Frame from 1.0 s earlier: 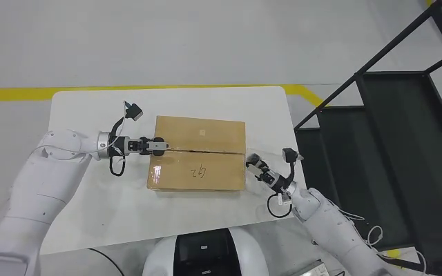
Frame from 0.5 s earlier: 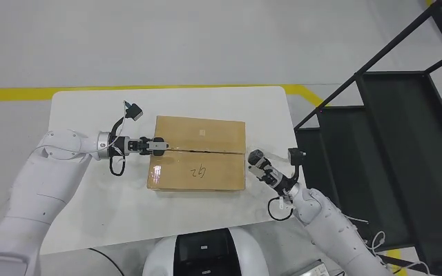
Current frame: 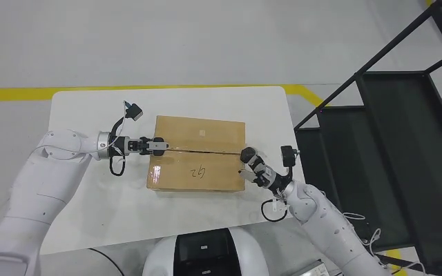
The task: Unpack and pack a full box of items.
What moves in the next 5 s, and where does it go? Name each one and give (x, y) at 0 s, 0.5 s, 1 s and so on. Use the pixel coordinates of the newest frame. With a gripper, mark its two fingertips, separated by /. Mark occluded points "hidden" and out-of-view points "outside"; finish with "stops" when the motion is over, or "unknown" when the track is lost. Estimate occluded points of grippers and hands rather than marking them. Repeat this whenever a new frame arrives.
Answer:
robot's left gripper: (163, 147)/(166, 146) (163, 147)/(166, 146) (163, 147)/(166, 146) (163, 147)/(166, 146) (163, 147)/(166, 146) (163, 147)/(166, 146) (163, 147)/(166, 146) (163, 147)/(166, 146) (162, 142)/(165, 140) (137, 134)/(145, 128) (158, 143)/(169, 136)
robot's right gripper: (240, 174)/(243, 150) (226, 168)/(233, 148) (231, 163)/(241, 141) (243, 153)/(254, 133) (251, 146)/(258, 138) (225, 145)/(225, 145) (211, 151)/(211, 151) (203, 156)/(213, 146) (190, 169)/(210, 144) (201, 173)/(221, 147) (195, 172)/(214, 147)

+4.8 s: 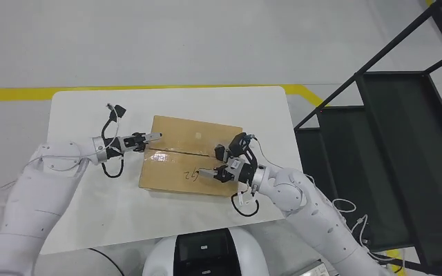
brown cardboard box: (193, 156) (205, 159) stops
robot's left gripper: (149, 142)/(160, 135) (156, 137)/(164, 129) (139, 133)/(144, 124) (132, 135)/(136, 126) (128, 137)/(131, 127) (125, 138)/(128, 128) (125, 139)/(128, 129) (128, 139)/(131, 129) (132, 137)/(135, 127) (134, 135)/(138, 124) (145, 134)/(142, 128)
robot's right gripper: (198, 174)/(217, 149) (197, 175)/(215, 149) (200, 180)/(219, 153) (179, 183)/(198, 156) (165, 176)/(181, 152) (154, 169)/(172, 148) (147, 162)/(165, 145) (161, 154)/(177, 145) (191, 155)/(206, 149) (236, 162)/(241, 148) (278, 149)/(274, 131)

